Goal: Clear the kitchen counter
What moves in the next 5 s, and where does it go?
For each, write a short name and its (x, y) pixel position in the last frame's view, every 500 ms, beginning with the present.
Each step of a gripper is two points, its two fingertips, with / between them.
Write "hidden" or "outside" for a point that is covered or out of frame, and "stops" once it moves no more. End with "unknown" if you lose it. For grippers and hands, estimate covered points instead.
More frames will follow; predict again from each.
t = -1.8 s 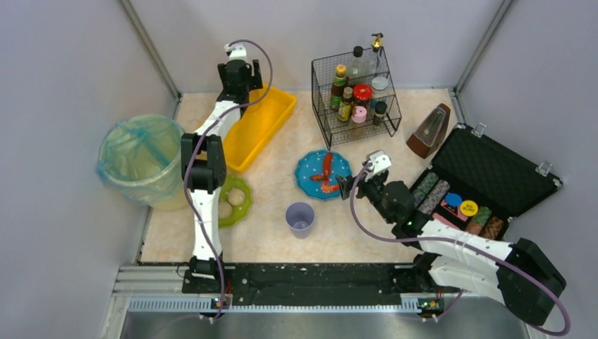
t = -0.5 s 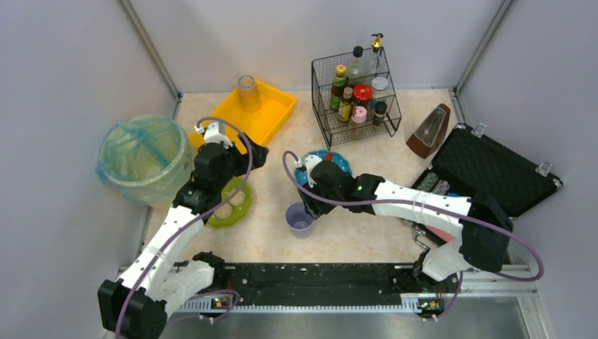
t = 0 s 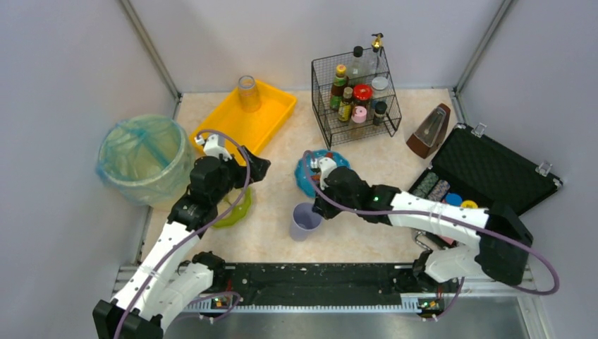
lavender plastic cup: (306, 221) (316, 194) (315, 180) (309, 177) (309, 176) (307, 175) (305, 169) (294, 139) (276, 111) (268, 101) (269, 105)
robot's left gripper: (247, 168)/(268, 162) (267, 173)/(281, 166) (284, 169)/(290, 157) (292, 168)/(296, 155) (299, 172)/(303, 158) (302, 170)/(305, 157) (290, 153)/(299, 146) (274, 122)/(291, 116) (251, 89)/(269, 84) (253, 85)/(269, 81) (256, 91)/(274, 88)
robot's right gripper: (314, 207)/(314, 207) (335, 185)/(335, 184) (336, 172)/(336, 172) (330, 169)/(331, 168) (331, 168)/(332, 168) (330, 168)/(330, 168) (330, 176)/(340, 169) (336, 178)/(359, 168) (345, 179)/(371, 170) stops

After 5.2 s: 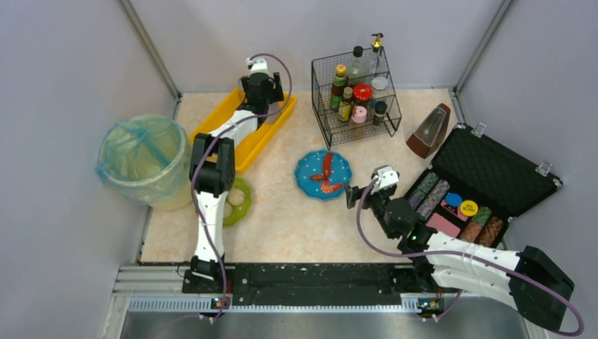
blue polka-dot plate: (323, 175) (323, 175) (323, 175) (323, 175) (321, 176) (322, 191) (324, 202) (318, 204) (315, 204) (316, 199) (317, 196)
red sausage: (327, 165) (327, 165) (327, 165) (327, 165) (324, 166) (324, 180) (326, 191) (319, 192) (316, 192) (318, 189) (321, 186)
small dark red meat piece: (319, 177) (319, 177) (319, 177) (319, 177) (317, 179) (319, 195) (321, 207) (315, 209) (312, 209) (312, 203) (312, 200)
orange shrimp: (331, 187) (331, 187) (331, 187) (331, 187) (329, 188) (332, 204) (335, 215) (330, 216) (326, 216) (326, 213) (325, 210)
robot's left gripper: (256, 92)/(277, 89) (242, 78)/(266, 73) (252, 160)/(274, 153) (261, 193)/(282, 189) (260, 195)/(282, 191) (262, 194)/(283, 190) (269, 195)/(289, 191) (274, 196)/(294, 191) (278, 198)/(296, 191) (281, 200)/(298, 192) (287, 202)/(301, 193)
robot's right gripper: (345, 182)/(372, 173) (335, 179)/(362, 172) (322, 187)/(349, 183) (341, 174)/(364, 176) (346, 176)/(350, 176) (352, 193)/(353, 193) (349, 201)/(355, 201) (345, 201)/(345, 201) stops

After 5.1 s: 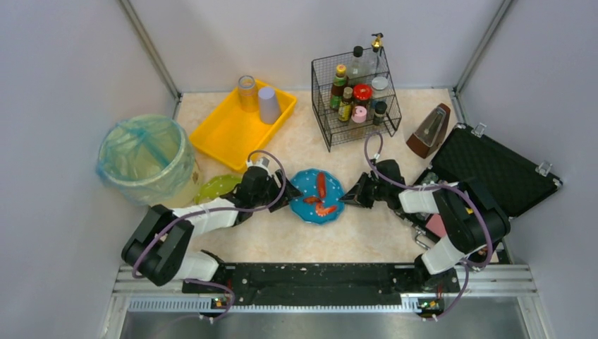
blue polka-dot plate: (317, 196) (317, 196) (314, 195) (308, 185) (293, 157) (265, 128) (210, 120) (168, 127) (131, 136) (116, 143) (121, 142)
red sausage: (321, 185) (332, 185) (330, 183) (322, 172) (300, 149) (269, 121) (211, 114) (167, 121) (129, 131) (124, 140) (131, 142)
small dark red meat piece: (312, 199) (314, 199) (311, 199) (307, 191) (294, 167) (269, 140) (221, 130) (183, 134) (151, 141) (145, 151) (148, 156)
orange shrimp: (325, 210) (327, 209) (325, 208) (321, 197) (309, 169) (284, 138) (232, 123) (191, 125) (155, 131) (145, 142) hidden
robot's left gripper: (290, 202)/(303, 194) (298, 196)/(305, 191) (301, 200)/(305, 198) (294, 188)/(296, 185) (278, 163)/(280, 160) (249, 138)/(251, 134) (194, 132)/(195, 126) (156, 144)/(155, 137) (122, 160)/(121, 152) (109, 164)/(111, 156) (111, 158)/(116, 151)
robot's right gripper: (342, 200)/(342, 200) (342, 200)/(342, 200) (346, 202)/(350, 204) (356, 184)/(375, 188) (370, 174)/(393, 176) (370, 181)/(394, 184) (370, 180)/(393, 182) (369, 183)/(391, 184) stops

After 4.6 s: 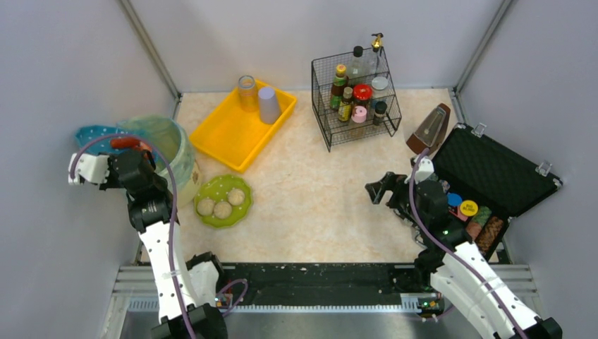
blue polka-dot plate: (114, 145) (124, 141) (137, 136) (139, 125) (135, 108) (178, 96) (224, 103) (236, 112) (234, 118) (233, 122) (234, 124)
robot's left gripper: (109, 164)/(111, 156) (111, 155)/(117, 148) (120, 147)/(127, 143) (122, 139)/(131, 135) (117, 125)/(124, 119) (160, 104)/(163, 99) (213, 109)/(216, 104) (222, 128)/(224, 122) (225, 131)/(226, 125) (227, 140)/(228, 134) (228, 138)/(228, 132)

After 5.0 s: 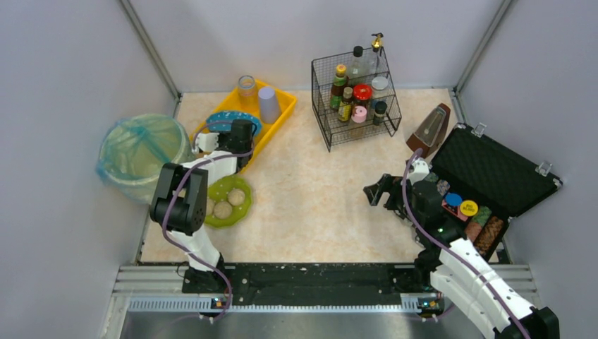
green polka-dot plate: (223, 200) (223, 200) (223, 200) (223, 200) (223, 200) (223, 200) (223, 200) (223, 200) (225, 201) (238, 202) (296, 202)
pale round bun: (222, 210) (222, 210) (222, 210) (222, 210) (222, 210) (222, 210) (222, 210) (222, 210) (224, 210) (237, 211) (292, 209)
robot's left gripper: (228, 138)/(228, 132) (227, 138)/(228, 125) (229, 135)/(232, 114) (228, 144)/(235, 122) (229, 141)/(239, 120) (228, 129)/(245, 110) (245, 160)/(266, 151) (245, 190)/(258, 187) (248, 197)/(257, 195) (265, 201)/(265, 201) (326, 211)/(328, 211)
robot's right gripper: (365, 188)/(387, 188) (365, 189)/(387, 189) (365, 188)/(387, 189) (365, 188)/(387, 189) (365, 188)/(387, 189) (364, 190)/(386, 191) (363, 195)/(385, 196) (365, 199)/(388, 201) stops

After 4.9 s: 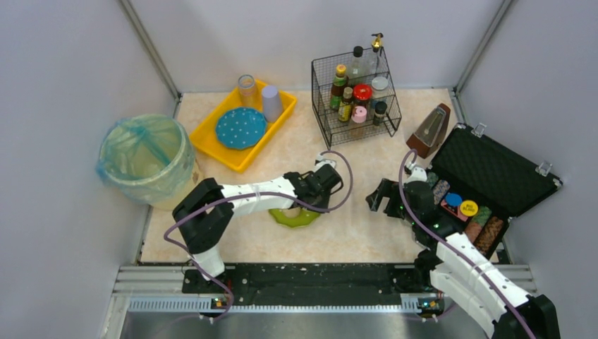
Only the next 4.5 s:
green polka-dot plate: (295, 201) (303, 205) (306, 206) (306, 206) (306, 204) (306, 201) (308, 197) stops
pale round bun: hidden (291, 201) (291, 201) (291, 201) (291, 199) (291, 194) (294, 187) stops
pale round bun: (292, 209) (298, 213) (301, 214) (301, 214) (300, 212) (298, 209) (299, 203) (300, 200) (301, 202) (305, 203)
robot's left gripper: (322, 208)/(323, 209) (326, 207)/(346, 212) (272, 187)/(293, 183) (253, 210)/(273, 199) (257, 213)/(277, 201) (262, 213)/(279, 201) (270, 214)/(285, 201) (279, 207)/(287, 197) (285, 206)/(290, 199) (293, 206)/(296, 200)
robot's right gripper: (367, 197)/(390, 202) (366, 198)/(388, 202) (347, 198)/(366, 199) (324, 193)/(337, 191) (323, 193)/(327, 192) (328, 192)/(329, 192) stops

